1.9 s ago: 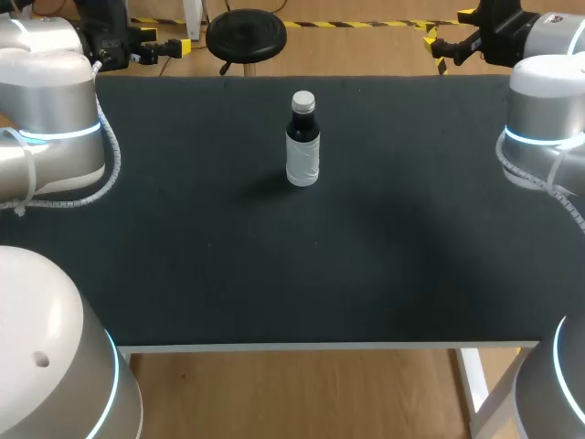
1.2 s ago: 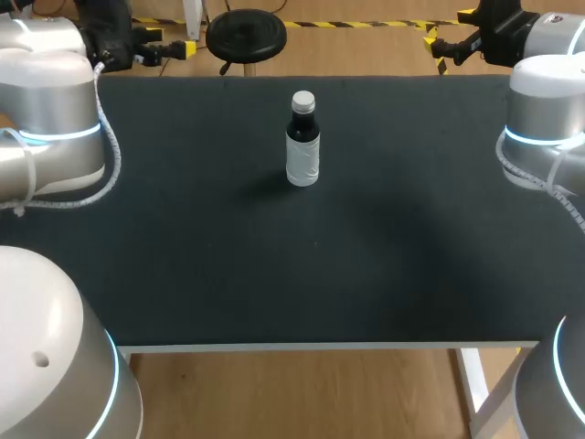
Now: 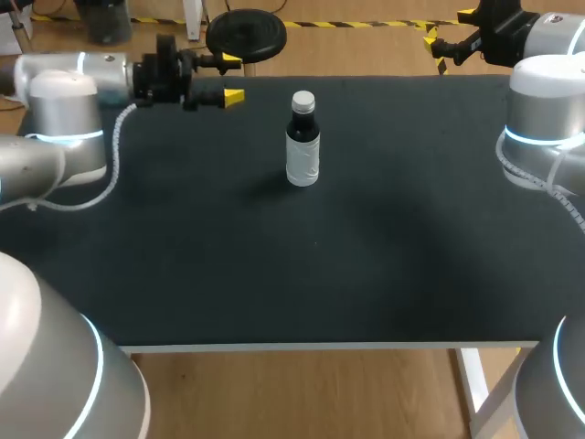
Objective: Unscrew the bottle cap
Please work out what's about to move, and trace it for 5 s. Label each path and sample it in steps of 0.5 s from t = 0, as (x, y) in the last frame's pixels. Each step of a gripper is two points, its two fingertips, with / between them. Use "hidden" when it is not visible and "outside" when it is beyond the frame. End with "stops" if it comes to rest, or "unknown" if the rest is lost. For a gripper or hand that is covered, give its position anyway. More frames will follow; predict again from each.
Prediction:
dark bottle with white label: (303, 145) (303, 145) (303, 145) (303, 145) (303, 145) (303, 145) (303, 145) (303, 145) (303, 144) (305, 138) (297, 134)
white bottle cap: (303, 102) (303, 102) (303, 102) (303, 102) (303, 102) (303, 102) (303, 102) (303, 102) (304, 100) (306, 94) (297, 91)
robot's left gripper: (242, 62)/(244, 89) (268, 80)/(261, 106) (287, 87)/(277, 113) (300, 96)/(288, 121) (313, 96)/(299, 121) (320, 96)/(305, 121) (327, 99)/(310, 124) (327, 100)/(312, 122) (324, 100)/(310, 120) (320, 103)/(312, 114) (311, 98)/(303, 110)

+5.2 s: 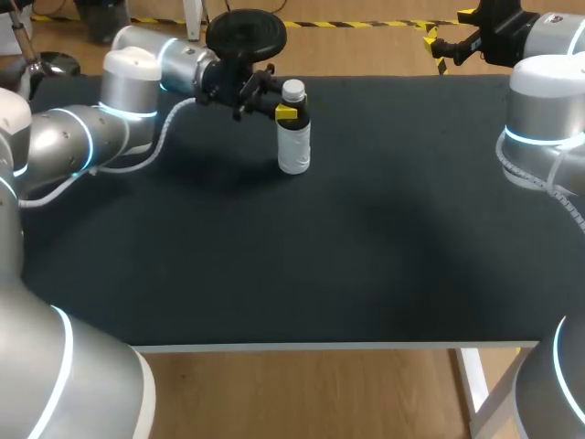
robot's right gripper: (424, 40)/(454, 17) (424, 40)/(454, 17) (424, 40)/(454, 17) (424, 40)/(454, 17) (424, 40)/(454, 17) (404, 36)/(434, 14) (347, 43)/(379, 22) (305, 72)/(339, 52) (279, 86)/(312, 68) (268, 93)/(298, 73) (265, 89)/(294, 69)

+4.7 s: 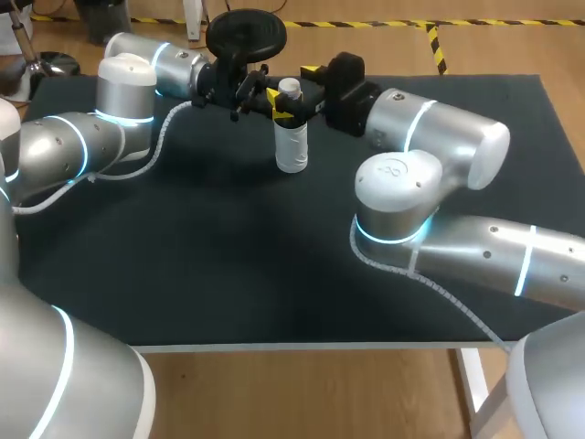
robot's right gripper: (267, 90)/(297, 70) (266, 89)/(295, 69) (267, 91)/(295, 71) (267, 90)/(295, 70) (267, 91)/(294, 71) (269, 88)/(292, 72) (270, 87)/(292, 71) (274, 84)/(286, 75) (276, 83)/(286, 73) (276, 87)/(282, 75) (280, 86)/(280, 75)

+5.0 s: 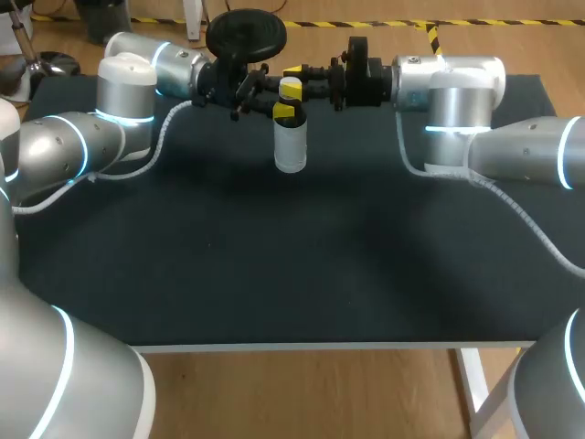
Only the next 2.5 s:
white bottle cap: (290, 87) (291, 87) (291, 86) (320, 91) (349, 97) (378, 102)
robot's right gripper: (280, 86)/(280, 75) (284, 87)/(279, 78) (286, 87)/(277, 79) (295, 64)/(286, 55) (341, 72)/(335, 63) (370, 104)/(367, 95)

